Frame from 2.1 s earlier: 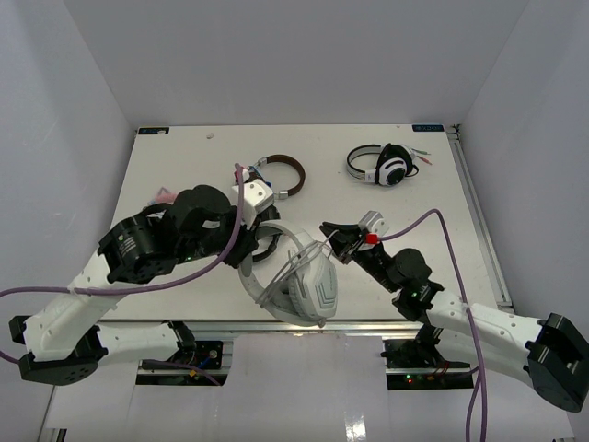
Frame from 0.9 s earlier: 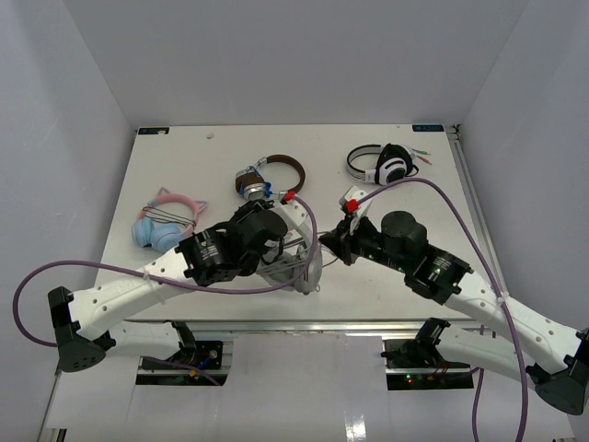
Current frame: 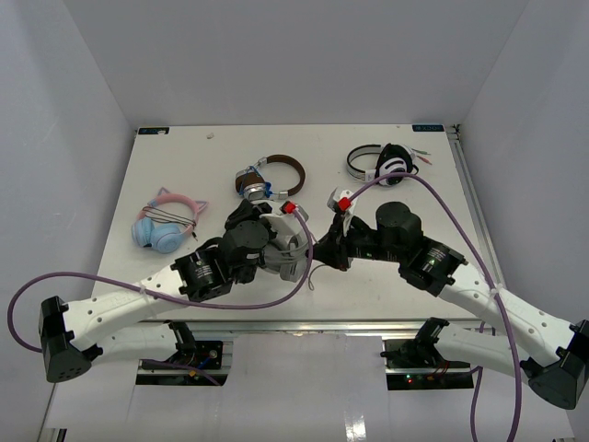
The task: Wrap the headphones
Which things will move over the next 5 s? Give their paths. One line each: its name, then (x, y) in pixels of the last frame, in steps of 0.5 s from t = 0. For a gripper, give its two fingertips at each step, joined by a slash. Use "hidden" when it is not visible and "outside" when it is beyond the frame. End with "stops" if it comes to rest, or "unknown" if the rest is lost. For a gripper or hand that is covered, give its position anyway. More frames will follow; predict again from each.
white-grey headphones with cable: (284, 247) (282, 246) (288, 245) (298, 249) (299, 249) (297, 240) (299, 226) (296, 222) (292, 221) (293, 219) (292, 216)
robot's left gripper: (245, 199)/(249, 203) (242, 205)/(246, 209) (243, 214)/(248, 217) (255, 227)/(260, 230) (256, 230)/(261, 232) (249, 224)/(254, 226) (249, 217)/(255, 218) stops
robot's right gripper: (305, 254)/(306, 253) (294, 259)/(295, 257) (291, 249)/(291, 248) (300, 241)/(301, 240) (305, 244)/(306, 242) (309, 251)/(311, 248) (302, 258)/(304, 255) (288, 263)/(289, 262) (277, 264)/(277, 264) (274, 262)/(274, 262) (277, 262)/(279, 260)

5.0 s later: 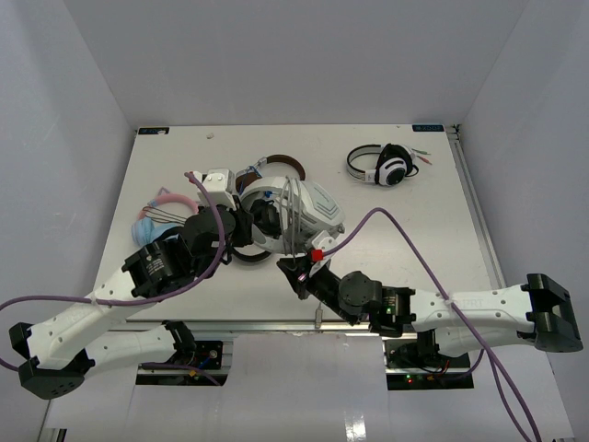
white-grey headphones with cable: (292, 215) (293, 216) (293, 215) (293, 214) (286, 213) (290, 231) (294, 258) (295, 279) (293, 277) (289, 266) (287, 265)
robot's left gripper: (247, 214)/(252, 214) (250, 213)/(255, 213) (249, 211)/(255, 211) (250, 211)/(255, 210) (244, 210)/(250, 209) (249, 216)/(254, 217) (265, 238)/(269, 240) (263, 251)/(267, 255) (260, 245)/(264, 249) (252, 232)/(256, 236) (251, 228)/(254, 232)
robot's right gripper: (277, 261)/(279, 259) (276, 270)/(279, 266) (279, 272)/(284, 266) (284, 273)/(289, 267) (293, 284)/(296, 280) (300, 285)/(300, 285) (304, 267)/(304, 267) (316, 220)/(316, 220) (321, 239)/(321, 239) (318, 253)/(318, 253) (314, 262)/(314, 262)

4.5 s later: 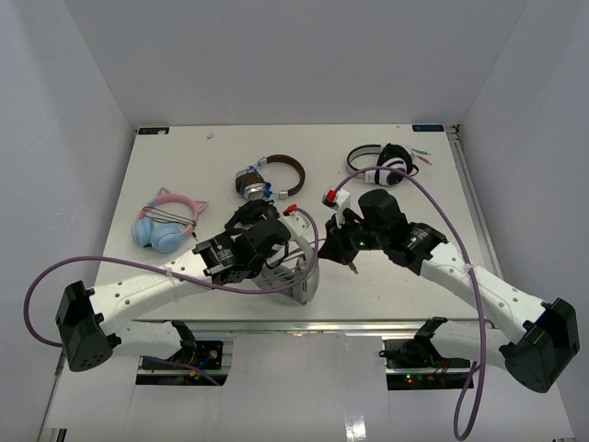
white-grey headphones with cable: (289, 266) (287, 265) (285, 263) (288, 261) (299, 253) (305, 246) (310, 238) (307, 235) (299, 227) (293, 223) (289, 219)
robot's left gripper: (252, 232)/(256, 236) (251, 228)/(254, 232) (246, 225)/(250, 229) (244, 225)/(249, 228) (251, 228)/(256, 231) (257, 231)/(262, 232) (262, 229)/(268, 230) (259, 230)/(264, 231) (256, 223)/(261, 224) (252, 221)/(258, 221) (247, 216)/(252, 217)
robot's right gripper: (318, 253)/(318, 253) (314, 262)/(314, 262) (303, 265)/(303, 265) (299, 261)/(299, 261) (297, 242)/(297, 242) (302, 231)/(304, 230) (303, 223)/(305, 222) (295, 227)/(300, 224) (287, 233)/(296, 229) (278, 244)/(287, 239) (275, 263)/(285, 257)

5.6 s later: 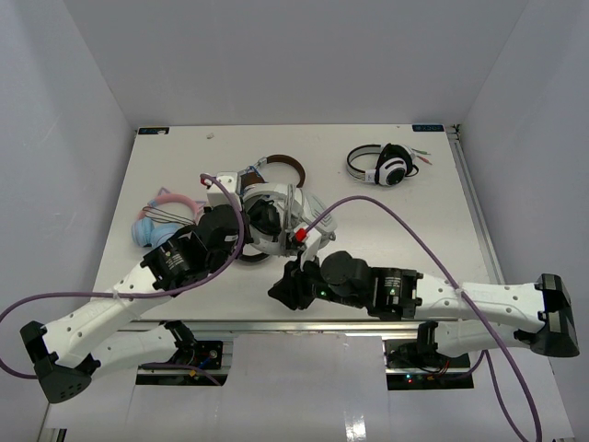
white-grey headphones with cable: (289, 219) (288, 219) (286, 220) (286, 223) (286, 225) (286, 226) (290, 226) (293, 228) (306, 234) (314, 235) (322, 241)
robot's left gripper: (243, 216)/(248, 216) (241, 215)/(246, 214) (240, 217)/(245, 217) (242, 221)/(248, 221) (241, 224)/(246, 224) (240, 227)/(246, 227) (247, 225)/(252, 225) (249, 225)/(254, 225) (261, 228)/(267, 228) (271, 229)/(276, 230) (280, 234)/(285, 235)
robot's right gripper: (268, 291)/(274, 286) (274, 306)/(281, 298) (276, 258)/(283, 252) (282, 239)/(283, 238) (288, 233)/(289, 232) (283, 235)/(284, 234) (278, 240)/(278, 240) (280, 261)/(284, 257) (312, 250)/(324, 244) (313, 242)/(322, 237) (322, 239)/(331, 235)

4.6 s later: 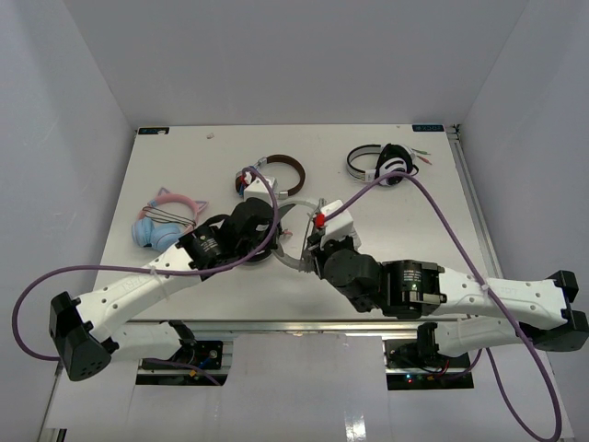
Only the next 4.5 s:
white-grey headphones with cable: (316, 236) (324, 243) (333, 253) (340, 250) (342, 251) (343, 256) stops
robot's left gripper: (272, 229)/(277, 230) (284, 237)/(289, 238) (297, 245)/(301, 247) (305, 245)/(309, 246) (308, 246)/(312, 248) (309, 245)/(315, 246) (307, 242)/(319, 246) (298, 234)/(323, 241) (277, 189)/(307, 198) (230, 228)/(258, 239)
robot's right gripper: (309, 242)/(317, 237) (328, 239)/(337, 235) (356, 236)/(366, 234) (360, 233)/(373, 231) (362, 233)/(374, 231) (364, 234)/(377, 232) (365, 233)/(378, 231) (365, 233)/(379, 231) (348, 240)/(379, 233) (357, 239)/(387, 232)

